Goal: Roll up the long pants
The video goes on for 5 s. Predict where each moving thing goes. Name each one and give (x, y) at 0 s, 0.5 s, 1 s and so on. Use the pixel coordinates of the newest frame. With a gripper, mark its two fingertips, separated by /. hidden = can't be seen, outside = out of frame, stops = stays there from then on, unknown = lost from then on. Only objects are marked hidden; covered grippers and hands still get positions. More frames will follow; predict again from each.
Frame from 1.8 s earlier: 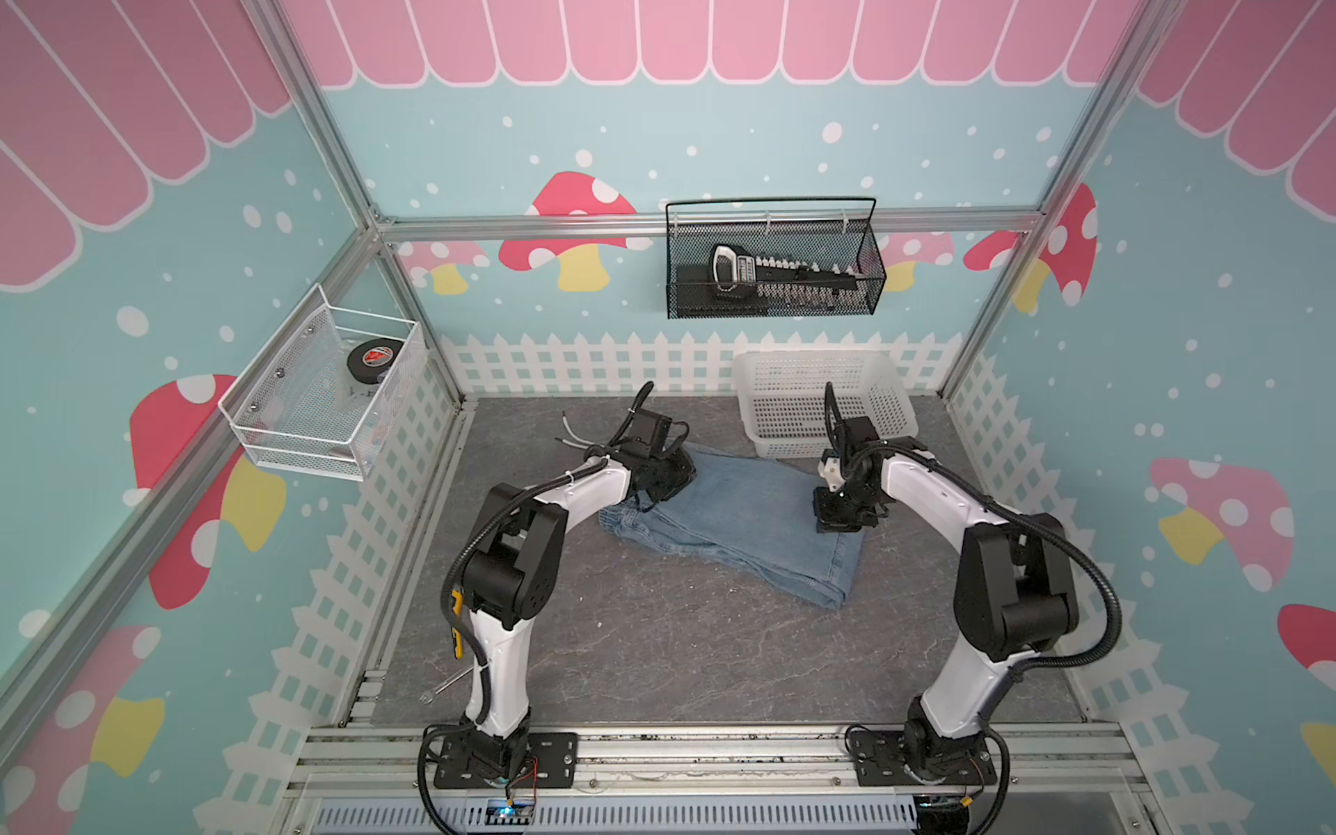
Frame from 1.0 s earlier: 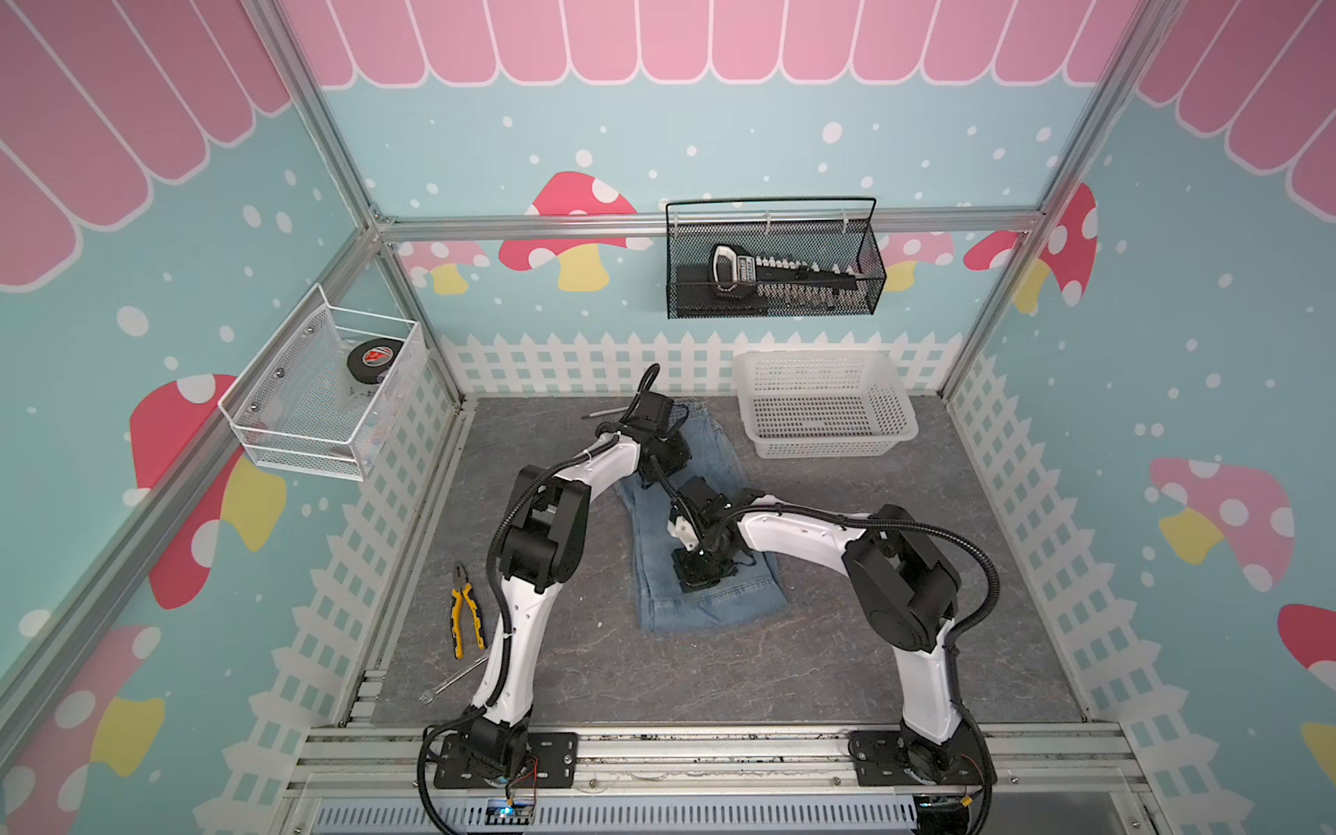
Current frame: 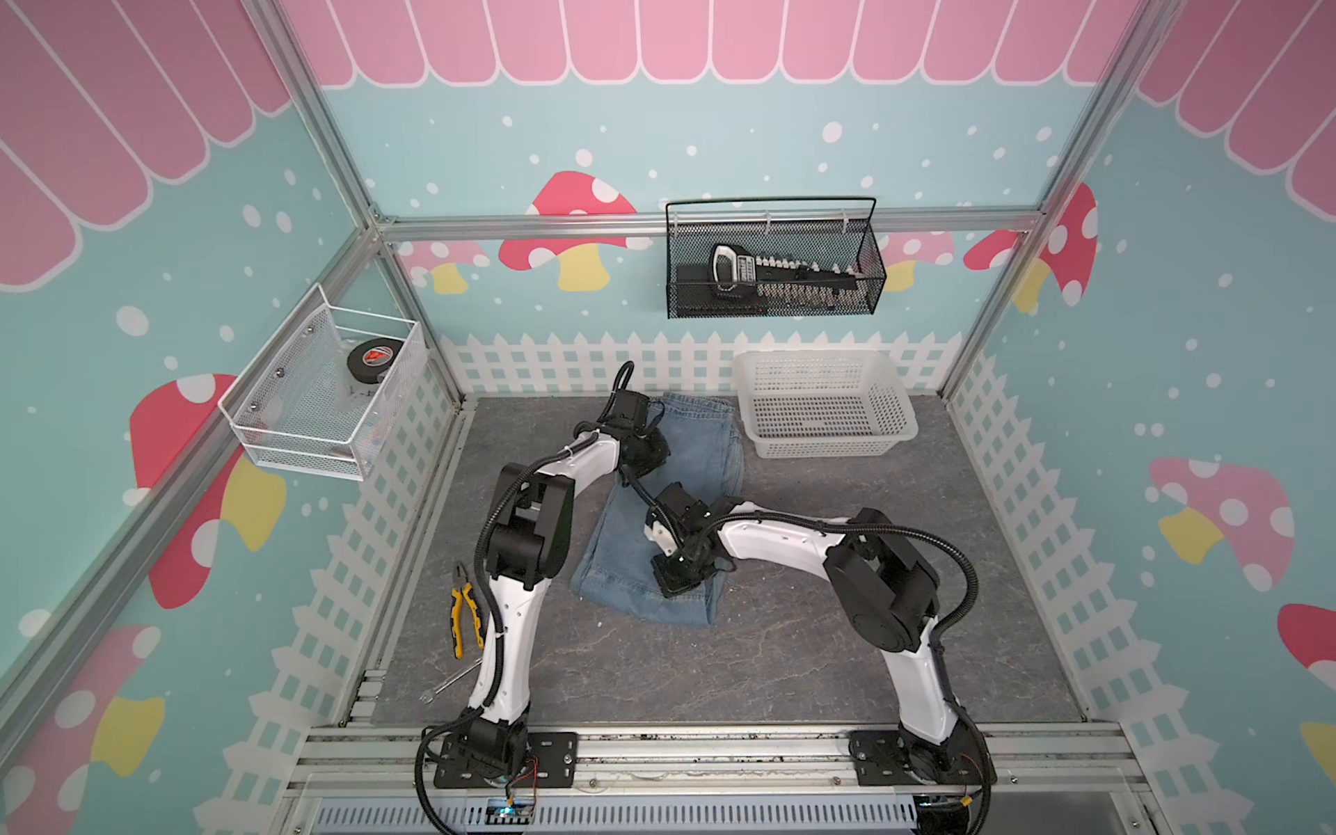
robot's left gripper: (657, 460)/(661, 457) (581, 478)/(587, 473) (569, 571)/(582, 559) (581, 589)/(592, 577) (581, 585)/(591, 572) (579, 583)/(588, 570) (591, 585)/(600, 575) (597, 564)/(606, 554) (621, 530)/(628, 522) stops
robot's right gripper: (662, 592)/(662, 592) (648, 569)/(668, 552) (677, 629)/(691, 602) (666, 633)/(681, 599) (652, 633)/(665, 595) (653, 613)/(653, 612) (641, 618)/(641, 617) (643, 567)/(643, 567) (655, 556)/(656, 555) (676, 519)/(691, 509) (675, 575)/(675, 575)

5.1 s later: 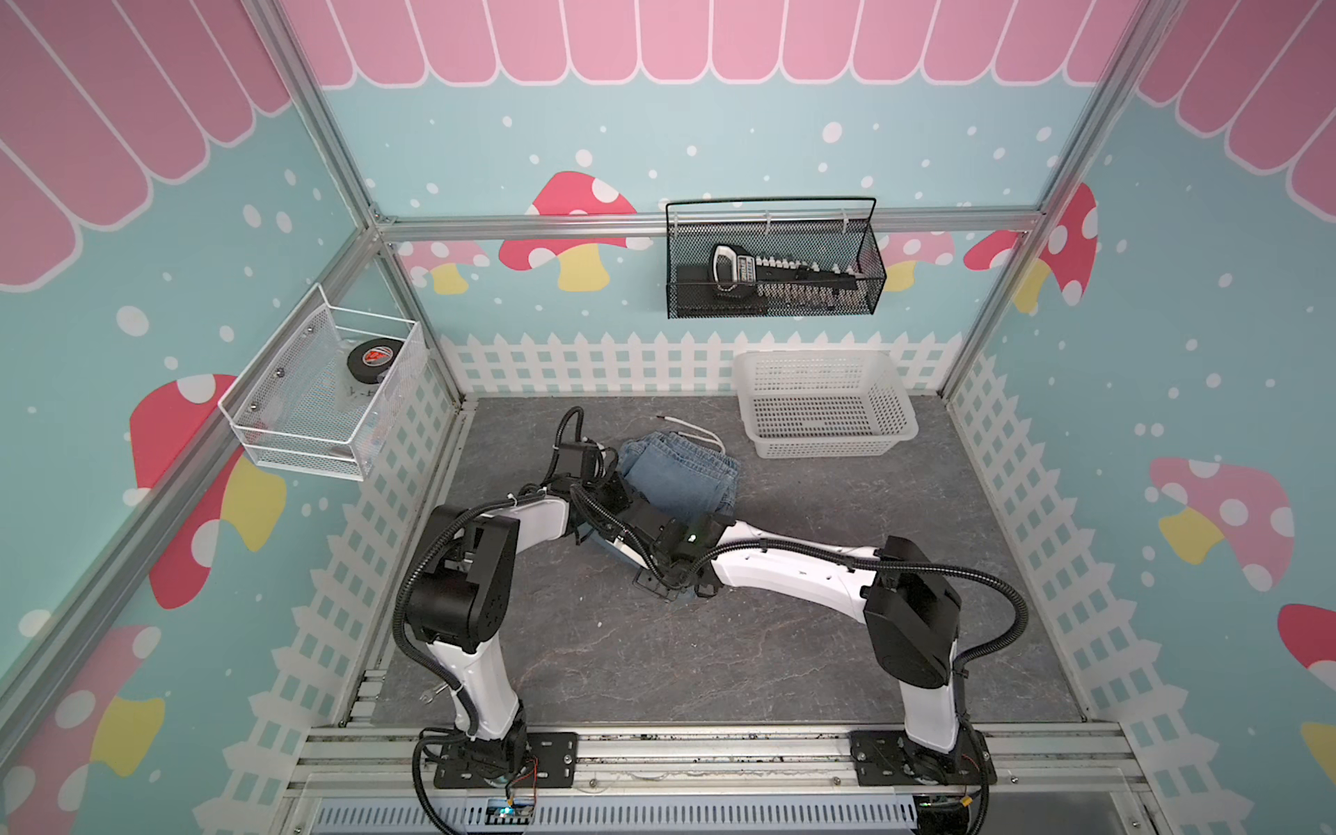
blue denim pants: (664, 511) (664, 510) (664, 506) (662, 506) (656, 507) (645, 555) (647, 563) (661, 553) stops
robot's left gripper: (624, 523)/(632, 516) (616, 518)/(624, 511) (620, 518)/(627, 511) (619, 514)/(625, 508) (599, 496)/(606, 490) (577, 521)/(585, 514) (604, 533)/(611, 528) (613, 514)/(621, 509) (606, 514)/(615, 508) (626, 524)/(633, 519) (636, 512)/(643, 508)
robot's right gripper: (680, 578)/(680, 578) (668, 580)/(690, 559) (665, 598)/(679, 560) (667, 573)/(669, 565) (655, 582)/(656, 581) (647, 580)/(648, 580) (646, 557)/(647, 557) (651, 555)/(652, 555) (637, 558)/(638, 559) (654, 548)/(655, 549) (676, 520)/(687, 524)

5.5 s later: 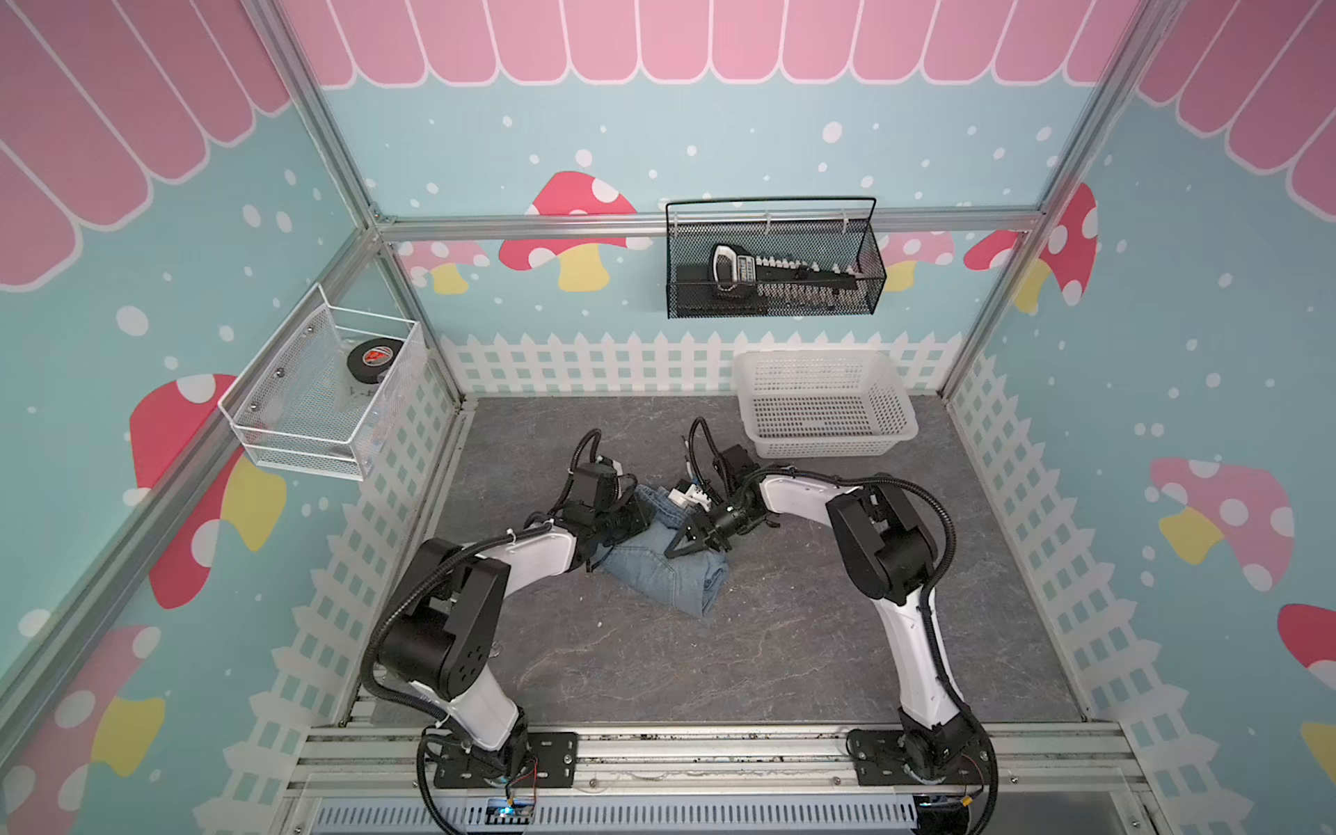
robot's left gripper: (636, 511)/(643, 507) (622, 501)/(629, 497) (628, 497)/(634, 494) (628, 496)/(635, 492) (629, 494)/(634, 491) (626, 493)/(630, 490) (601, 495)/(606, 491) (604, 518)/(611, 515) (629, 511)/(635, 508) (641, 506)/(645, 503) (647, 512)/(652, 510)
robot's right gripper: (664, 556)/(664, 556) (669, 573)/(669, 573) (669, 568)/(679, 562) (649, 579)/(668, 546) (646, 576)/(662, 543) (647, 552)/(650, 548) (642, 594)/(645, 589) (655, 574)/(658, 573) (664, 562)/(667, 564) stops

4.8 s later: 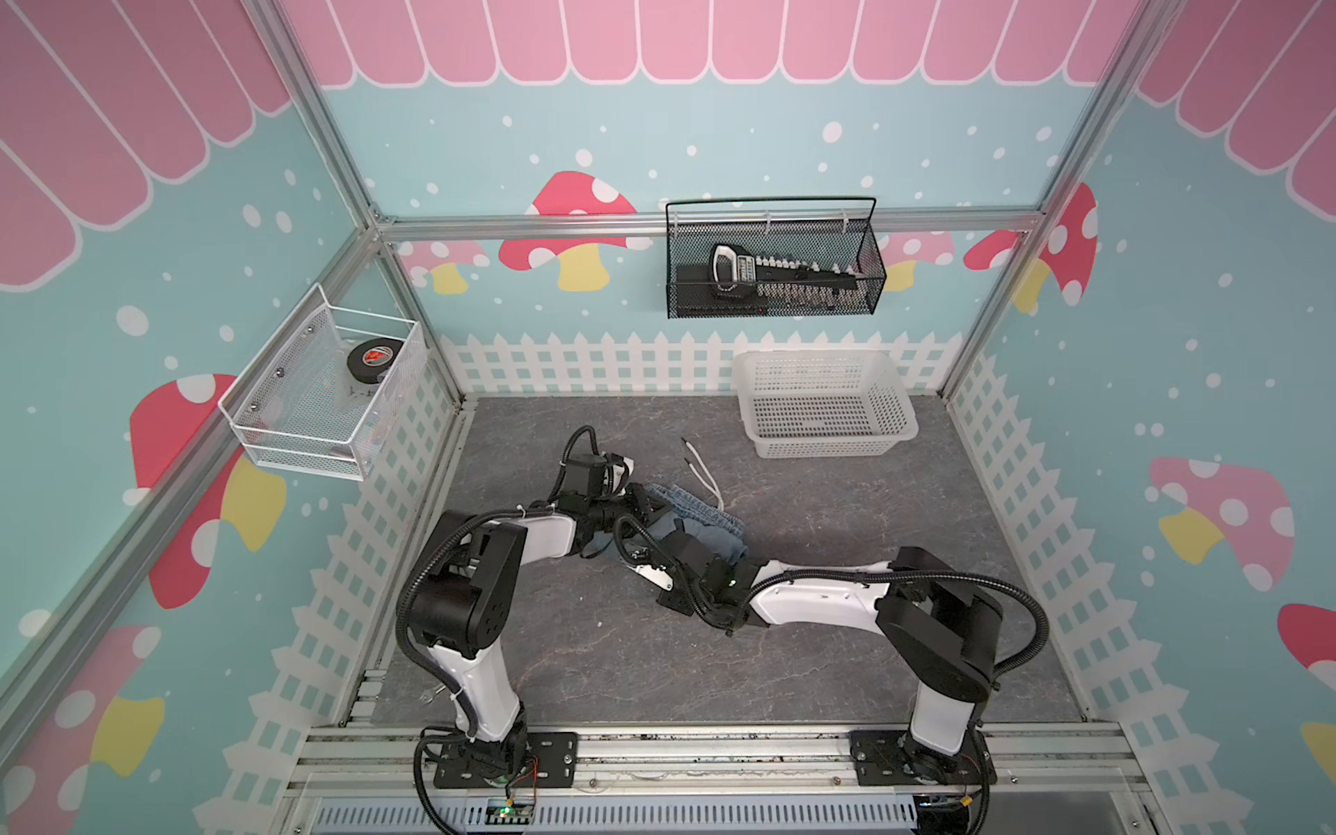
robot's left gripper: (640, 506)/(646, 504) (657, 508)/(661, 506) (664, 500)/(668, 498) (665, 499)/(669, 497) (667, 497)/(671, 495) (668, 497)/(672, 495) (670, 497)/(674, 495) (667, 498)/(670, 496) (645, 519)/(648, 516) (616, 526)/(621, 524) (628, 527)/(633, 524)
robot's right gripper: (669, 557)/(671, 560) (672, 552)/(675, 555) (699, 520)/(706, 520) (687, 565)/(687, 565) (683, 569)/(697, 558) (651, 602)/(671, 566) (645, 582)/(661, 547) (659, 563)/(662, 559) (660, 593)/(663, 588) (660, 579)/(662, 576) (653, 563)/(654, 562)

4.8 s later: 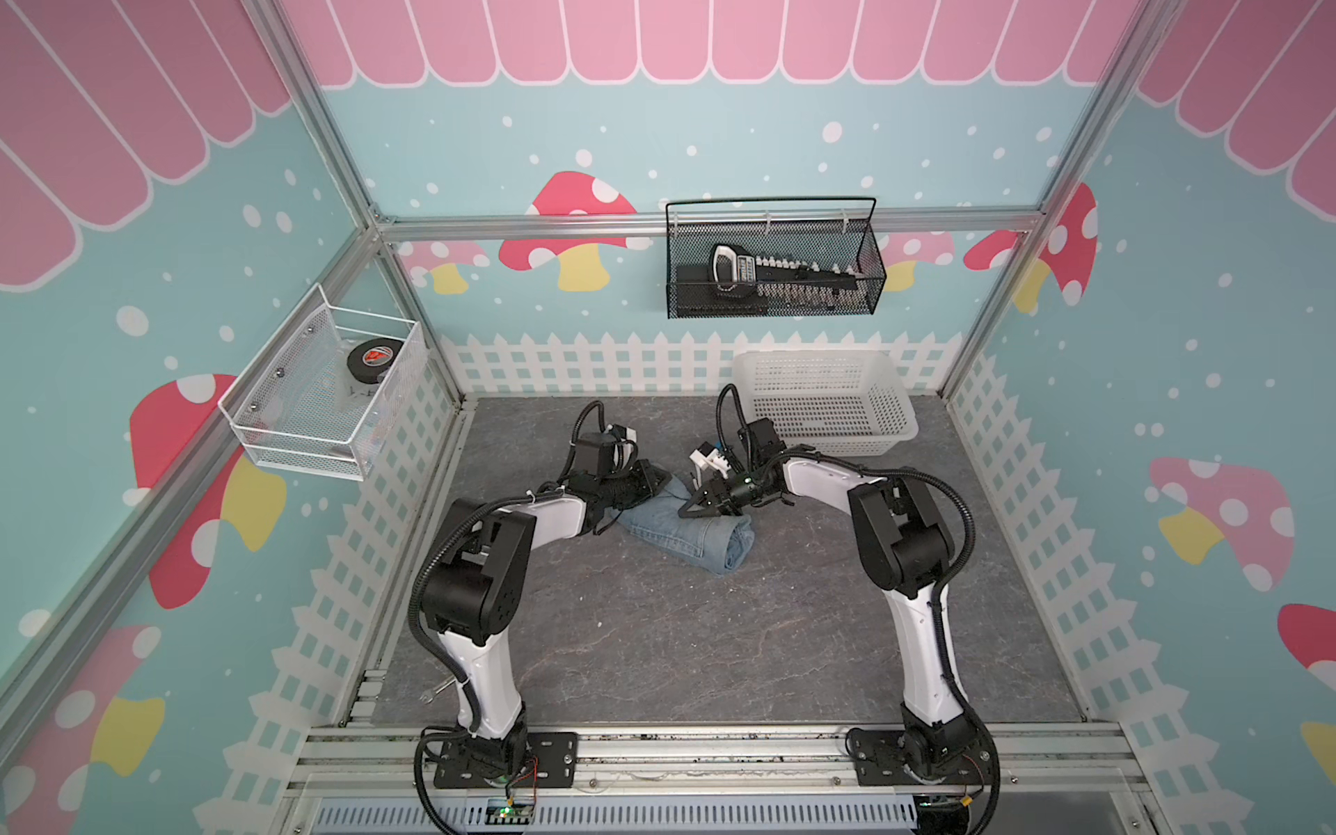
blue denim pants: (685, 524) (655, 572) (658, 569) (660, 565) (661, 559) stops
robot's left gripper: (622, 531)/(627, 528) (646, 504)/(650, 502) (655, 488)/(659, 486) (655, 488)/(659, 485) (667, 478)/(671, 476) (639, 521)/(643, 519) (621, 541)/(626, 538) (646, 505)/(650, 503) (647, 504)/(651, 503) (653, 502)/(656, 501) (659, 500)/(662, 499)
robot's right gripper: (649, 572)/(650, 570) (660, 545)/(661, 546) (671, 527)/(672, 529) (675, 522)/(676, 525) (685, 515)/(686, 517) (664, 557)/(665, 558) (659, 564)/(659, 566) (664, 541)/(664, 542) (668, 499)/(677, 508) (688, 508)/(689, 508) (710, 563)/(710, 563)

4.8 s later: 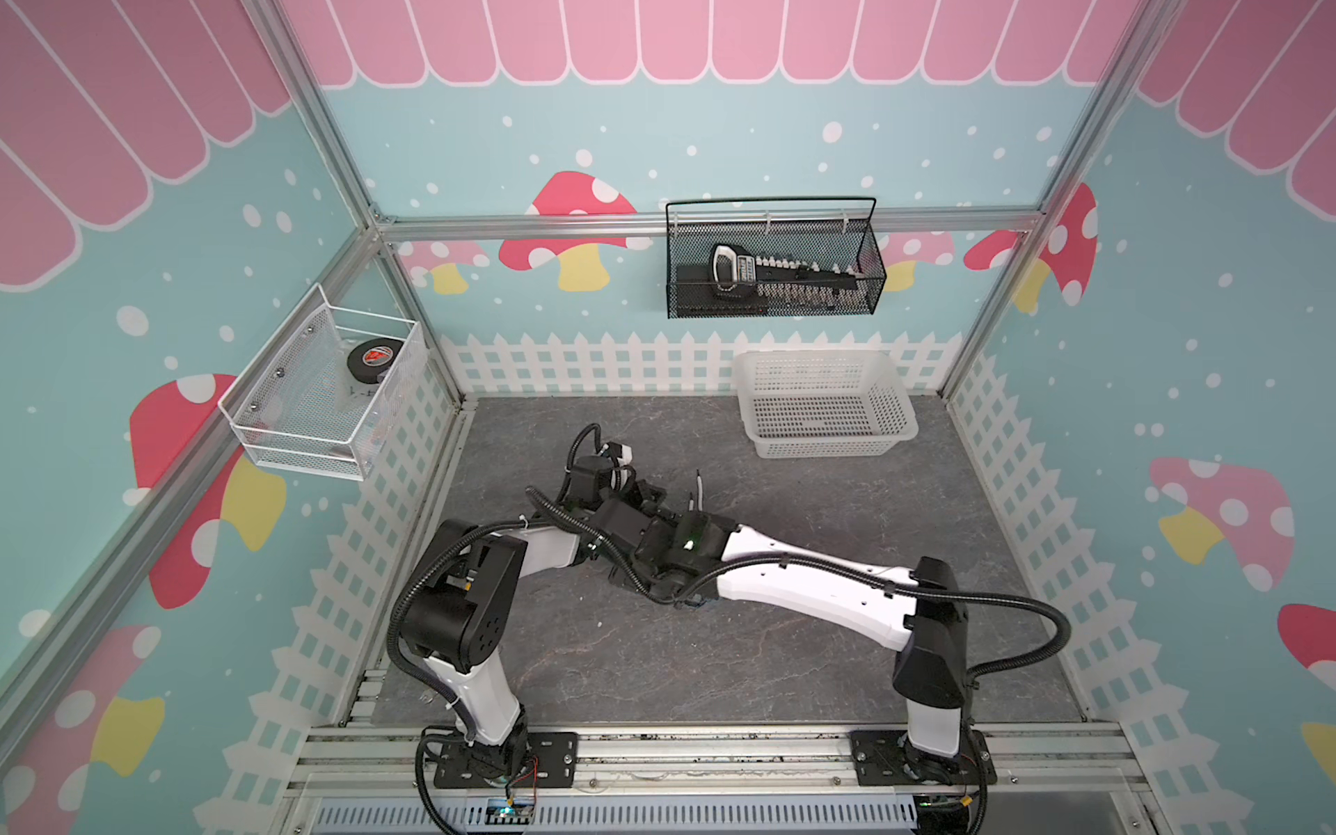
blue denim pants: (670, 557) (670, 557) (672, 553) (674, 553) (674, 553) (675, 552) (678, 548) (691, 533) (718, 525) (727, 479) (799, 369)
robot's left gripper: (656, 501)/(660, 499) (660, 499)/(663, 498) (661, 498)/(664, 497) (665, 496)/(668, 495) (666, 495)/(669, 494) (666, 496)/(669, 494) (665, 498)/(668, 496) (662, 508)/(664, 506) (630, 479)/(633, 477) stops
robot's right gripper: (706, 559)/(706, 559) (693, 526)/(715, 511) (635, 573)/(660, 526) (669, 591)/(694, 542) (652, 615)/(662, 562) (652, 612)/(653, 567) (650, 577)/(654, 539) (666, 546)/(668, 537) (702, 545)/(704, 534) (713, 492)/(715, 480) (786, 370)/(793, 356)

